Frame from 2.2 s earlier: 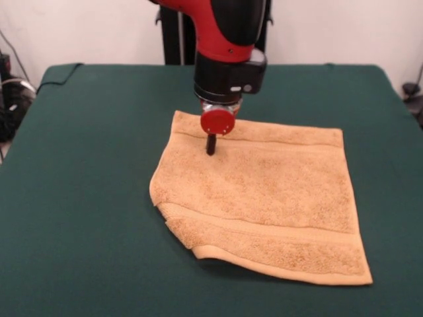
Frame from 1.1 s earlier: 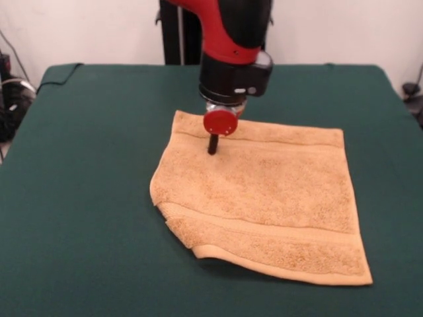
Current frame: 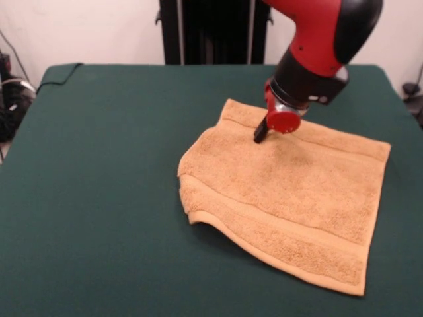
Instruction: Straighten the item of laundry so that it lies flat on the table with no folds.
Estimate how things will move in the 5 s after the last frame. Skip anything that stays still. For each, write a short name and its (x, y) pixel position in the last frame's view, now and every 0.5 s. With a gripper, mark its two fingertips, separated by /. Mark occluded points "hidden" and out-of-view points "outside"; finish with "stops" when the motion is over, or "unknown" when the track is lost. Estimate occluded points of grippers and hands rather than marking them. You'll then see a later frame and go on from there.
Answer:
orange towel: (290, 191) (290, 191) (290, 192) (292, 195) (294, 199) (296, 201) (302, 209) (308, 218) stops
black robot gripper: (257, 142)/(256, 138) (258, 142)/(258, 138) (262, 145)/(261, 140) (266, 148)/(266, 144) (271, 151)/(271, 147) (276, 155)/(277, 151) (292, 166)/(293, 162) (312, 171)/(313, 167) (295, 114)/(295, 110) (254, 32)/(255, 28) outside

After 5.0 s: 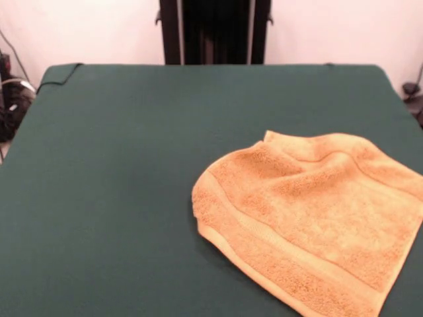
black robot gripper: outside outside (96, 91)/(98, 88) (152, 97)/(153, 94) (208, 104)/(207, 101) (256, 112)/(252, 108) (249, 132)/(245, 128) (237, 148)/(234, 144) (246, 153)/(243, 149) (266, 138)/(263, 134) (260, 115)/(259, 111)

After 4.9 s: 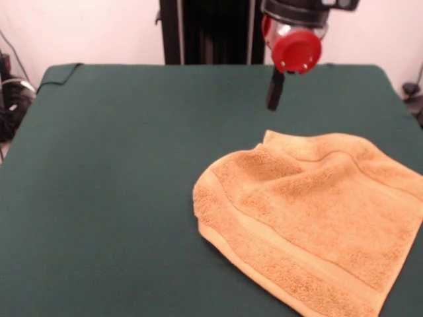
black robot gripper: (272, 110)/(270, 106) (217, 132)/(218, 127) (201, 145)/(202, 141) (252, 130)/(252, 126) (269, 142)/(269, 138) (269, 151)/(270, 147) (263, 155)/(264, 150) (262, 163)/(263, 158) (284, 126)/(284, 122) outside (74, 41)/(77, 38)

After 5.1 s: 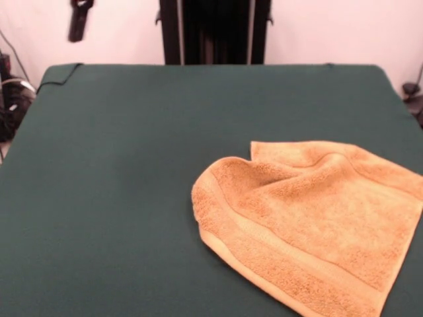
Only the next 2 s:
black robot gripper: (74, 41)/(77, 38) (95, 66)/(98, 62) (147, 94)/(148, 91) (198, 111)/(199, 108) (196, 92)/(194, 88)

